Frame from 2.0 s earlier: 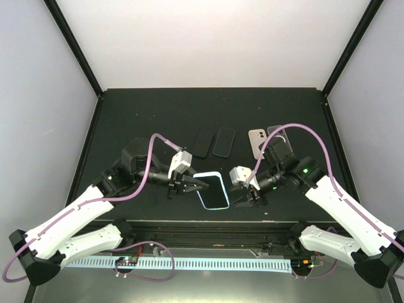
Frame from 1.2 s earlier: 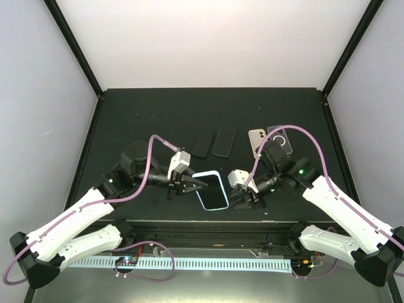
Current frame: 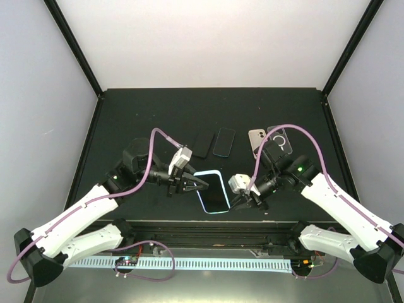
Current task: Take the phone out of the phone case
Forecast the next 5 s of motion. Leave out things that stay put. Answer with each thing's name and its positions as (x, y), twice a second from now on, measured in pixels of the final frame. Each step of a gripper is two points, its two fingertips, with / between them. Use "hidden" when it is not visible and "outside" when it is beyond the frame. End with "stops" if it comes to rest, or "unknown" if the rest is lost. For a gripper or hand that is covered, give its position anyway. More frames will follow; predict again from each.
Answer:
blue phone with black screen: (212, 193) (211, 191) (210, 190) (210, 188) (213, 186) (215, 183) (218, 177) (216, 178) (213, 177) (217, 179) (219, 177)
light blue phone case: (212, 191) (211, 189) (210, 186) (210, 183) (212, 181) (215, 178) (217, 173) (218, 176) (216, 176) (220, 179) (222, 177)
left gripper: (209, 185)/(206, 187) (208, 184)/(205, 186) (207, 182)/(204, 184) (206, 181)/(203, 183) (208, 179)/(206, 181) (211, 175)/(209, 178) (214, 168)/(212, 171) (213, 163)/(211, 169) (211, 154)/(209, 161) (210, 166)/(207, 173) (222, 174)/(219, 177)
right gripper: (230, 204)/(230, 209) (229, 198)/(228, 205) (227, 190)/(227, 199) (226, 180)/(226, 192) (225, 173)/(228, 188) (225, 168)/(230, 183) (229, 171)/(231, 178) (227, 177)/(227, 183) (223, 178)/(222, 183) (227, 180)/(226, 185) (230, 178)/(229, 183)

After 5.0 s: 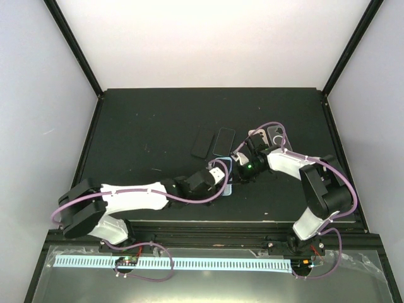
blue phone with black screen: (219, 177) (219, 180) (218, 180) (216, 179) (208, 176) (194, 170) (192, 179) (194, 180) (196, 181) stops
light blue phone case: (222, 177) (221, 179) (220, 178) (221, 177) (229, 170) (244, 154) (253, 144) (254, 144) (257, 143) (268, 151) (286, 173)
left gripper: (223, 174)/(220, 177) (215, 177)/(213, 181) (216, 180)/(213, 182) (214, 180)/(213, 182) (204, 178)/(207, 181) (191, 175)/(195, 178) (191, 185)/(195, 187) (193, 183)/(196, 186) (193, 176)/(198, 179) (190, 173)/(194, 178) (185, 179)/(180, 190)
right gripper: (230, 178)/(229, 183) (230, 176)/(230, 181) (230, 176)/(229, 181) (231, 176)/(229, 181) (237, 171)/(236, 175) (248, 159)/(250, 162) (255, 151)/(257, 154) (256, 151)/(258, 155) (260, 150)/(262, 154) (272, 156)/(274, 160) (290, 176)/(293, 180)

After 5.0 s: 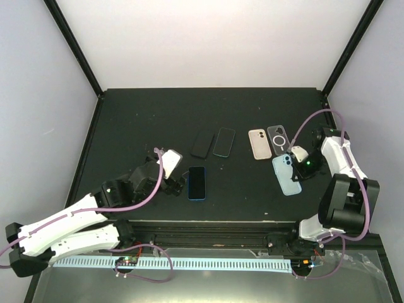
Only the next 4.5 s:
left gripper: (185, 179)/(179, 191) (184, 176)/(177, 189) (183, 174)/(177, 188) (183, 173)/(177, 188) (168, 160)/(179, 177) (146, 145)/(179, 162) (128, 144)/(164, 152) (119, 143)/(157, 145) (115, 143)/(154, 143) (115, 143)/(155, 143)
right gripper: (292, 178)/(295, 181) (292, 180)/(295, 182) (290, 177)/(293, 179) (295, 165)/(299, 170) (284, 151)/(294, 163) (269, 138)/(284, 159) (280, 126)/(281, 150) stops

